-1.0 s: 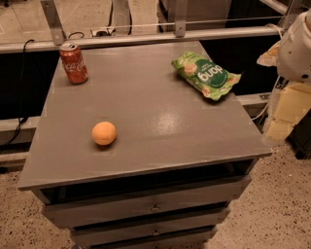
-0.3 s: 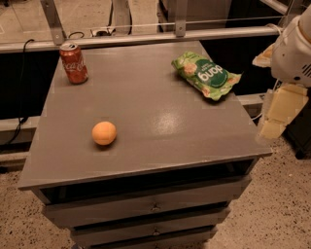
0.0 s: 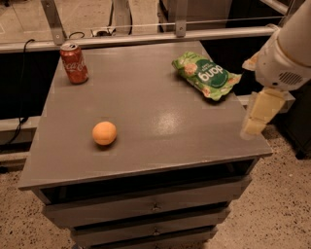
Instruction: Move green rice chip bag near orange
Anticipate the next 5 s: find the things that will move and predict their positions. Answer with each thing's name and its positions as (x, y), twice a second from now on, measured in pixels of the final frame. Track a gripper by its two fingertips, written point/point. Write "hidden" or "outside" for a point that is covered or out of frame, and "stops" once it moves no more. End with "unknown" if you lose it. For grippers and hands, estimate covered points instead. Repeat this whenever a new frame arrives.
green rice chip bag: (206, 75) (206, 75) (206, 75) (206, 75) (207, 74) (206, 72) (203, 67) (199, 65) (191, 64) (177, 67) (166, 78)
robot gripper: (246, 137)/(243, 65) (224, 122)/(229, 61) (208, 107)/(222, 53) (195, 96)/(212, 50) (192, 89)/(207, 55) (192, 83)/(203, 61) (192, 76)/(200, 60) (190, 72)/(196, 58) (183, 71)/(189, 57) (170, 74)/(176, 60) (159, 84)/(166, 69)

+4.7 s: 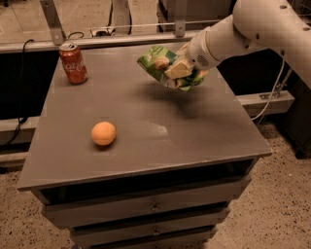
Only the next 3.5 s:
green rice chip bag: (173, 69) (163, 83) (156, 92) (150, 98) (143, 104) (142, 107) stops
robot gripper: (165, 75)/(172, 61) (156, 89)/(163, 74) (149, 97)/(156, 82) (143, 103)/(151, 88) (138, 109)/(145, 94) (136, 121)/(150, 89) (141, 124)/(160, 79) (173, 95)/(196, 45)

